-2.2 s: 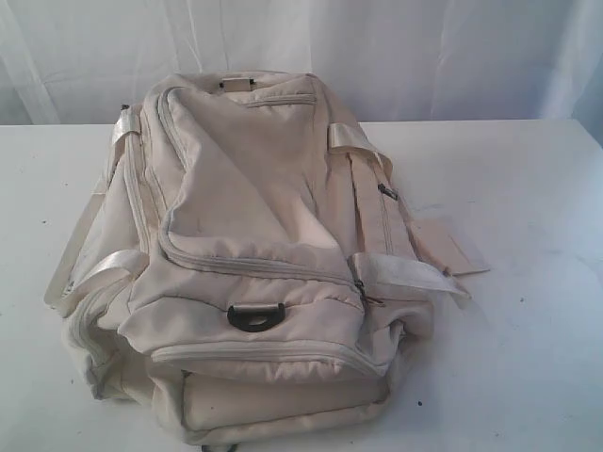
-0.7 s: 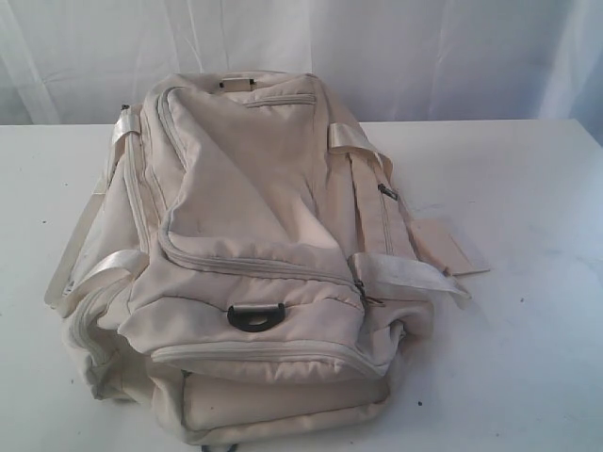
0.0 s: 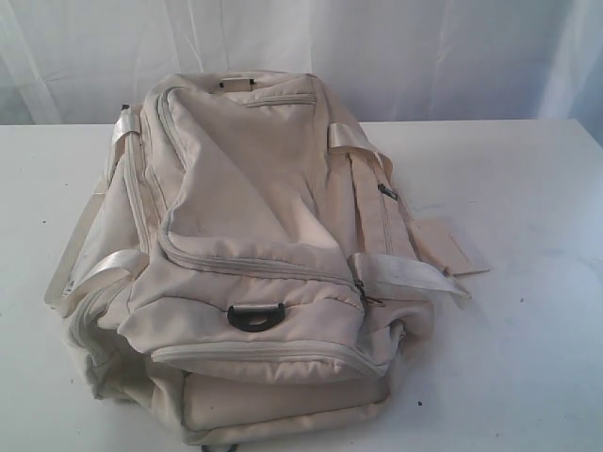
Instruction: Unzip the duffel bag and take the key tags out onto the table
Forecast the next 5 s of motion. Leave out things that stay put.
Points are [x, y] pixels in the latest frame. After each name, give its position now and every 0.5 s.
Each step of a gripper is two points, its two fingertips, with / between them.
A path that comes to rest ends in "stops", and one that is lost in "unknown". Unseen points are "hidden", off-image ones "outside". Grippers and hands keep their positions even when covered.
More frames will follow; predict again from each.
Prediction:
robot's left gripper: outside outside [110, 311]/[112, 314] [116, 313]/[117, 317] [116, 313]/[117, 317] [125, 301]/[127, 305] [198, 138]/[200, 141] [357, 207]/[372, 266] [368, 194]/[399, 268] [350, 147]/[392, 211] [325, 71]/[330, 73]
robot's right gripper: outside [442, 269]/[442, 269] [401, 288]/[415, 276] [391, 291]/[413, 247] [395, 288]/[406, 270] [407, 200]/[408, 200] [412, 192]/[412, 192] [412, 189]/[413, 189] [414, 180]/[414, 181] stops

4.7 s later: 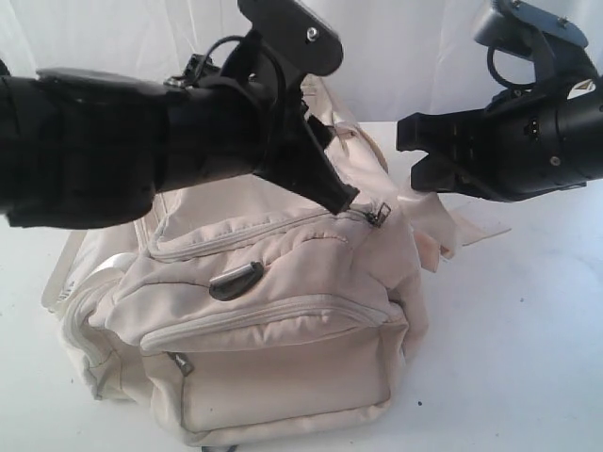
robot's left gripper: [297, 114]/[339, 142] [312, 57]/[316, 57] [274, 175]/[276, 174] [309, 202]/[359, 202] [328, 199]/[377, 206] [329, 196]/[376, 206] [325, 226]/[372, 233] [369, 201]/[372, 201] [345, 190]/[365, 189] [359, 249]/[389, 243] [350, 195]/[380, 187]
robot's right gripper: [414, 180]/[414, 180] [414, 180]/[414, 180] [413, 186]/[413, 186] stops

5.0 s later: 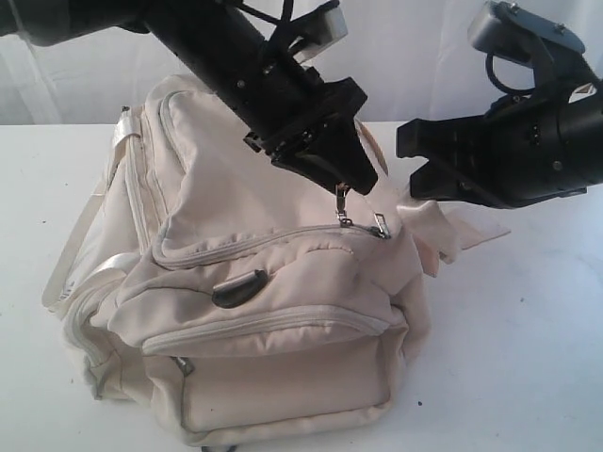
robot's left gripper: [350, 195]/[380, 187] [342, 176]/[373, 169] [348, 165]/[351, 164] [337, 158]/[340, 160] [311, 234]/[311, 238] [296, 214]/[304, 265] [332, 201]/[345, 252] [338, 217]/[350, 253] [322, 224]/[323, 230] [276, 209]/[278, 215] [264, 205]/[266, 211]

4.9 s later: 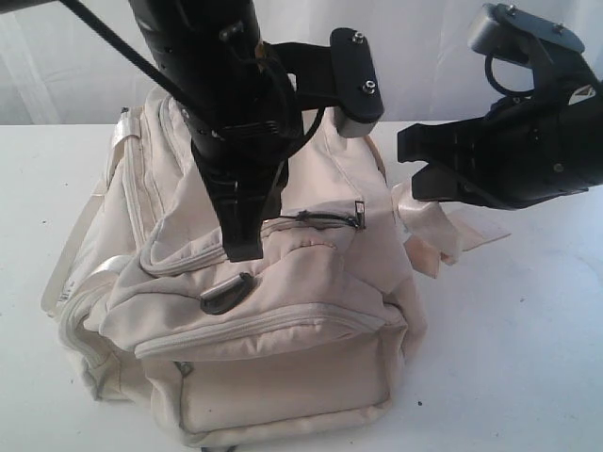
cream duffel bag: [246, 258] [243, 260] [240, 262] [239, 264] [239, 265] [239, 265] [240, 264] [252, 264] [264, 264] [272, 264] [274, 265]
robot's left gripper: [268, 202]/[269, 208] [263, 215]/[264, 221] [190, 248]/[192, 253] [121, 267]/[123, 273] [146, 220]/[148, 226] [132, 218]/[134, 224] [133, 238]/[135, 244] [126, 235]/[128, 241] [120, 219]/[124, 225] [154, 207]/[158, 213] [154, 202]/[157, 207]
robot's right gripper: [415, 189]/[415, 189] [419, 191]/[420, 191] [427, 193]/[427, 193] [403, 184]/[428, 181] [229, 250]/[258, 179] [191, 271]/[211, 227] [198, 253]/[201, 247] [256, 300]/[258, 294] [326, 318]/[327, 313] [375, 280]/[378, 274] [304, 291]/[342, 230]

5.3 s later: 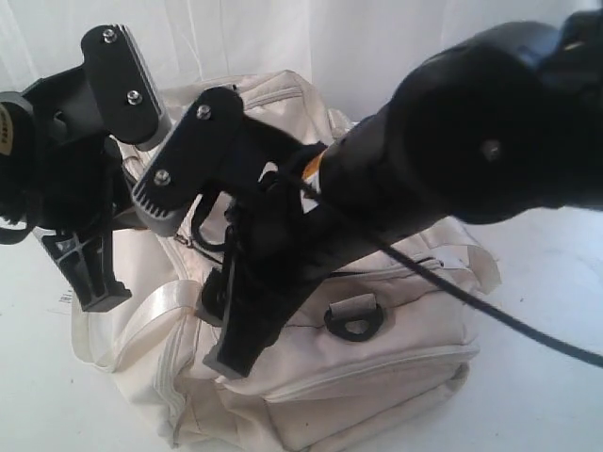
cream duffel bag: [275, 265] [275, 265] [276, 266] [278, 269] [284, 274] [289, 279] [293, 286] [295, 288] [296, 285] [297, 282] [301, 283]
robot's left gripper: [152, 203]/[155, 209] [144, 198]/[148, 204] [170, 212]/[174, 217] [157, 204]/[162, 209] [163, 207]/[169, 212] [175, 213]/[180, 217] [244, 272]/[247, 277] [209, 275]/[212, 279] [187, 259]/[190, 262] [187, 252]/[191, 254] [187, 247]/[191, 250]
robot's right gripper: [206, 313]/[244, 242] [218, 289]/[249, 238] [253, 305]/[255, 301] [267, 315]/[270, 311] [290, 318]/[293, 314] [308, 323]/[311, 319] [314, 370]/[318, 367] [332, 377]/[335, 374] [340, 325]/[343, 322] [351, 312]/[354, 309] [351, 293]/[354, 289]

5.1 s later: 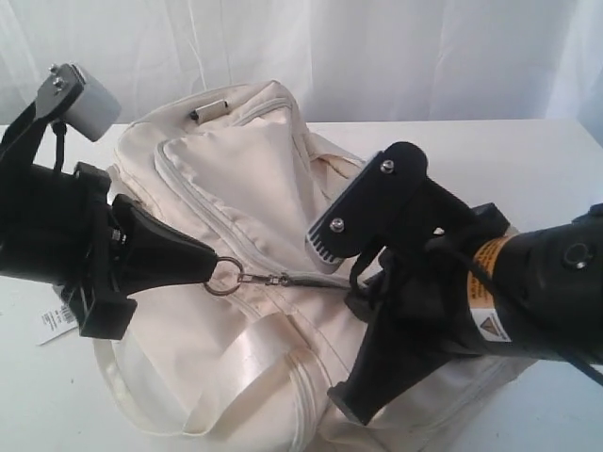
robot's left gripper: [198, 255]/[201, 258] [215, 250]/[217, 252] [256, 253]/[258, 255] [257, 255]/[258, 257] [257, 248]/[259, 250] [255, 244]/[257, 246] [214, 231]/[233, 256] [224, 221]/[228, 282] [227, 254]/[228, 258] [227, 254]/[228, 259] [207, 291]/[202, 345]
robot's right gripper: [363, 301]/[366, 298] [382, 332]/[441, 268] [297, 320]/[356, 247] [239, 292]/[295, 220] [247, 287]/[278, 249] [264, 282]/[269, 275] [270, 296]/[274, 290] [272, 303]/[277, 296] [288, 331]/[291, 326] [302, 330]/[305, 325] [290, 312]/[294, 307]

